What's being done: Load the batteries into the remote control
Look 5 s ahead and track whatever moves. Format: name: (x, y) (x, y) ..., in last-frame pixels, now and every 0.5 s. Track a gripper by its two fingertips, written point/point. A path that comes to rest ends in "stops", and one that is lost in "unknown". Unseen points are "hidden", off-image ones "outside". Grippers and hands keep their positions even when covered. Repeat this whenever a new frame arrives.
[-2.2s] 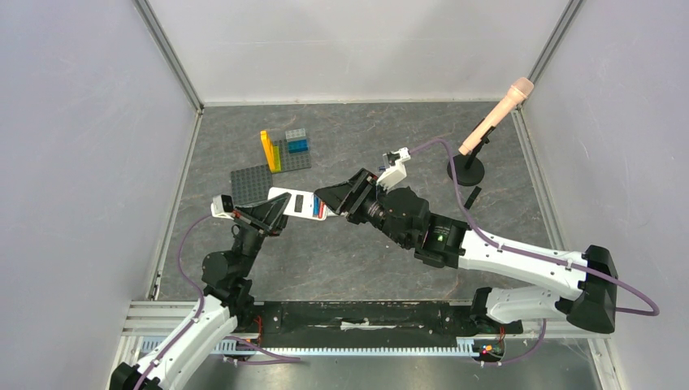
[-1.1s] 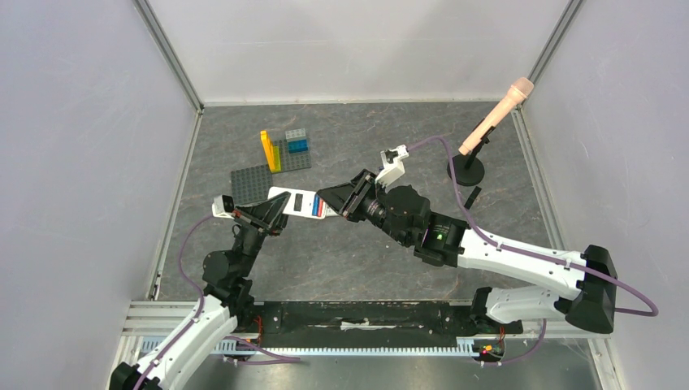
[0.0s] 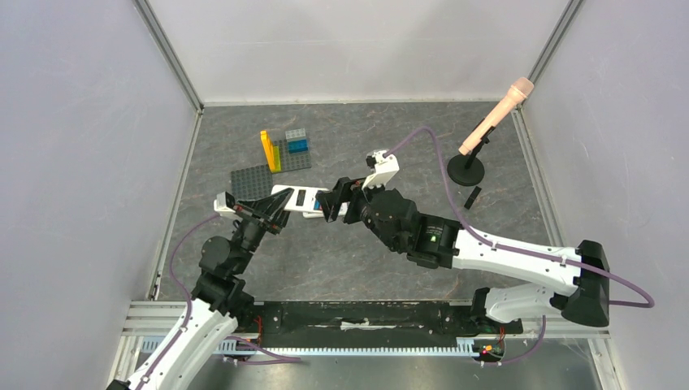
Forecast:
white remote with battery compartment: (301, 199) (306, 208) (310, 215) (313, 218) (316, 219) (316, 218) (315, 218) (319, 222) (324, 226) stops
small white battery cover: hidden hidden hidden (423, 235) (423, 235) (422, 235) (421, 236) (398, 236) (374, 237) hidden hidden
robot's left gripper: (294, 190)/(292, 188) (301, 199)/(300, 198) (303, 205)/(301, 203) (305, 210)/(304, 208) (310, 207)/(310, 206) (310, 207)/(309, 206) (309, 205)/(308, 204) (312, 208)/(312, 207) (318, 215)/(319, 214) stops
robot's right gripper: (318, 193)/(344, 188) (325, 197)/(346, 194) (348, 208)/(370, 207) (401, 225)/(428, 218) (417, 235)/(437, 216) (420, 244)/(435, 226) (421, 243)/(430, 233) (410, 236)/(419, 225) (376, 241)/(382, 226) (343, 255)/(349, 239) (338, 249)/(347, 234)

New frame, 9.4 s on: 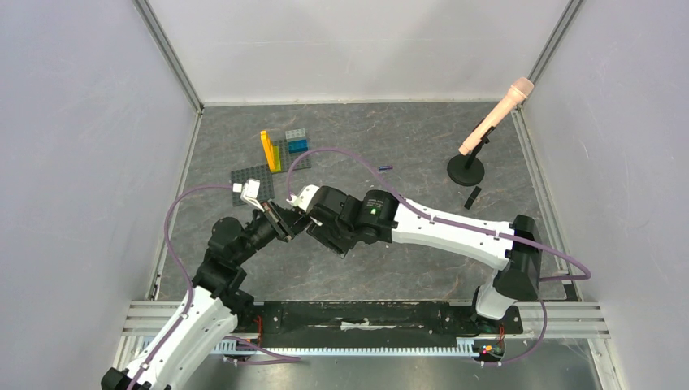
small white battery cover: hidden hidden (362, 269) (374, 281) (374, 281) (374, 281) (375, 283) (376, 283) (375, 263) (374, 244) (373, 243)
robot's left gripper: (316, 213)/(317, 213) (316, 212)/(317, 212) (318, 213)/(319, 212) (315, 217)/(316, 216) (313, 243)/(314, 241) (310, 232)/(311, 230) (308, 230)/(309, 228) (308, 221)/(309, 219) (311, 221)/(312, 219) (323, 218)/(324, 217) (325, 212)/(327, 211)
robot's right gripper: (335, 244)/(345, 230) (335, 244)/(345, 229) (324, 240)/(337, 222) (327, 243)/(345, 224) (379, 258)/(402, 249) (369, 263)/(390, 258) (364, 281)/(384, 273) (369, 279)/(380, 275) (375, 257)/(387, 257) (370, 233)/(381, 237) (359, 225)/(369, 231)

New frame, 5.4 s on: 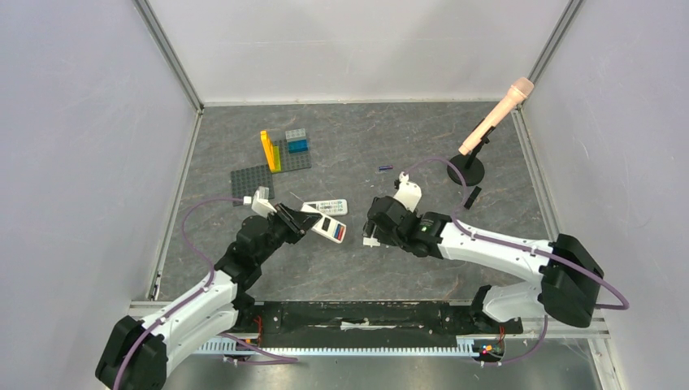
white remote with battery compartment: (323, 223) (318, 222) (318, 223) (318, 221) (319, 218) (319, 212) (316, 203) (313, 196) stops
small white battery cover: (371, 241) (371, 241) (371, 241) (368, 237) (363, 231) (350, 218) (328, 198) (317, 188) (320, 192) (322, 195) (324, 199)
robot's left gripper: (318, 215)/(319, 214) (311, 215)/(313, 213) (311, 215)/(313, 213) (314, 214)/(316, 212) (315, 211)/(316, 209) (314, 204)/(315, 203) (307, 191)/(308, 189) stops
robot's right gripper: (366, 226)/(388, 232) (356, 226)/(384, 228) (362, 234)/(389, 236) (367, 236)/(388, 239) (366, 233)/(380, 237) (354, 208)/(364, 220) (329, 180)/(335, 195) (319, 177)/(327, 192) (322, 182)/(331, 198) (320, 181)/(333, 201) (327, 184)/(342, 205)

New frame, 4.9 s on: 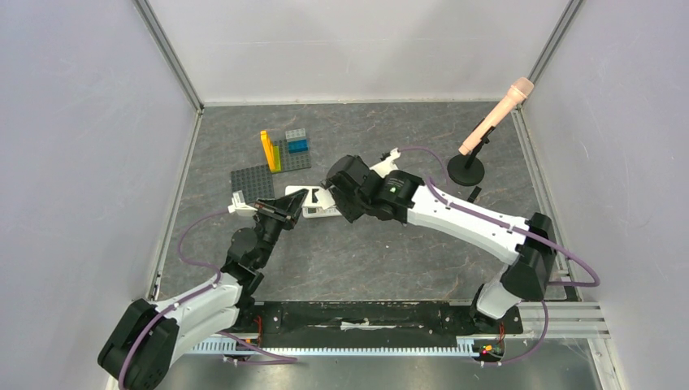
white remote with battery compartment: (312, 197) (316, 203) (321, 211) (326, 218) (328, 222) stops
small white battery cover: (324, 198) (327, 204) (332, 212) hidden hidden hidden hidden hidden hidden hidden (346, 230)
robot's left gripper: (305, 190)/(305, 189) (304, 193)/(304, 191) (316, 207)/(316, 205) (329, 214)/(329, 212) (333, 216)/(333, 214) (334, 217)/(334, 215) (333, 216)/(333, 214) (333, 215)/(333, 214) (333, 217)/(333, 216) (333, 218)/(333, 216) (330, 212)/(330, 211)
robot's right gripper: (323, 183)/(338, 204) (335, 184)/(351, 203) (353, 188)/(377, 185) (340, 238)/(348, 205) (342, 243)/(346, 209) (343, 244)/(347, 215) (342, 238)/(345, 221) (342, 240)/(347, 217) (343, 239)/(348, 218) (344, 230)/(348, 216) (346, 238)/(351, 222)

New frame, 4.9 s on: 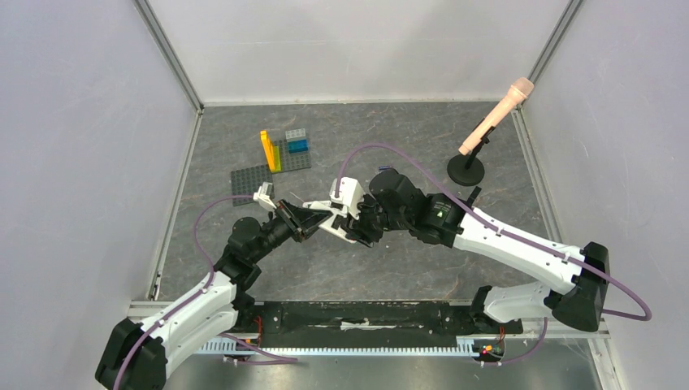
robot's right gripper: (346, 235)/(351, 220) (341, 233)/(355, 210) (352, 221)/(376, 217) (344, 223)/(364, 225) (347, 222)/(356, 225) (350, 217)/(355, 220) (347, 214)/(352, 217) (347, 214)/(352, 217) (344, 217)/(349, 219) stops

